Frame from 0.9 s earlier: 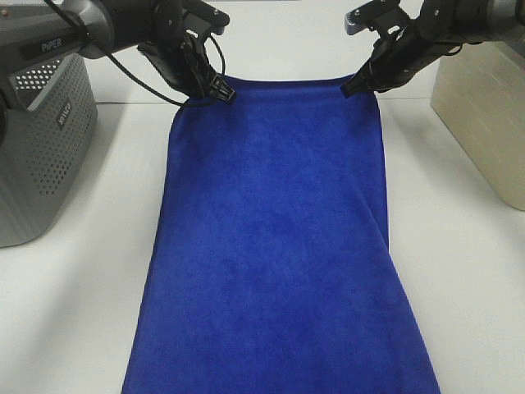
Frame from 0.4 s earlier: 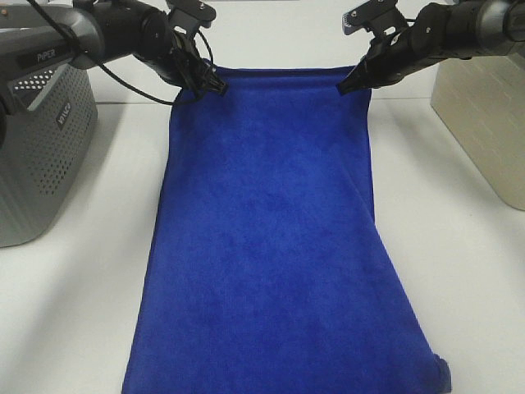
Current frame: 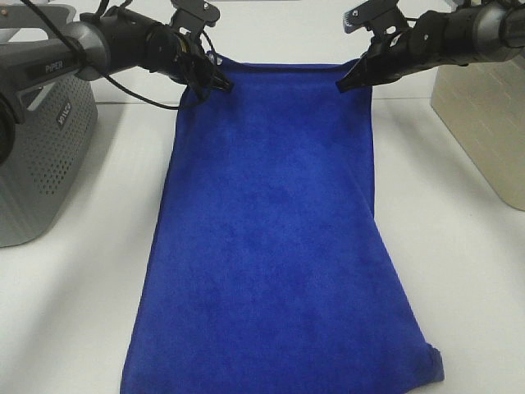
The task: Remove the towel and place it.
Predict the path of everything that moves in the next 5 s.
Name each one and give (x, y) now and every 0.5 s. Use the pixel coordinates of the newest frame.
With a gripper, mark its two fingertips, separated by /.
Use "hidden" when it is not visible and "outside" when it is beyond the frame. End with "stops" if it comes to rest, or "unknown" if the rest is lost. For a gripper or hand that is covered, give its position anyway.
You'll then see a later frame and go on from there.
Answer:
blue towel: (275, 244) (275, 249) (275, 257) stops
left gripper: (232, 85)/(229, 90) (232, 100)/(229, 107) (217, 89)/(213, 97) (213, 96)/(209, 103) (214, 98)/(209, 105) (212, 90)/(208, 97) (212, 92)/(208, 98) (212, 93)/(208, 99) (212, 93)/(208, 99) (209, 87)/(205, 94) (201, 74)/(197, 83)
right gripper: (337, 84)/(340, 90) (333, 98)/(336, 104) (331, 96)/(335, 103) (332, 102)/(336, 108) (331, 114)/(336, 121) (326, 112)/(330, 119) (325, 104)/(329, 112) (331, 102)/(333, 109) (332, 96)/(335, 103) (338, 81)/(340, 89) (341, 65)/(344, 74)

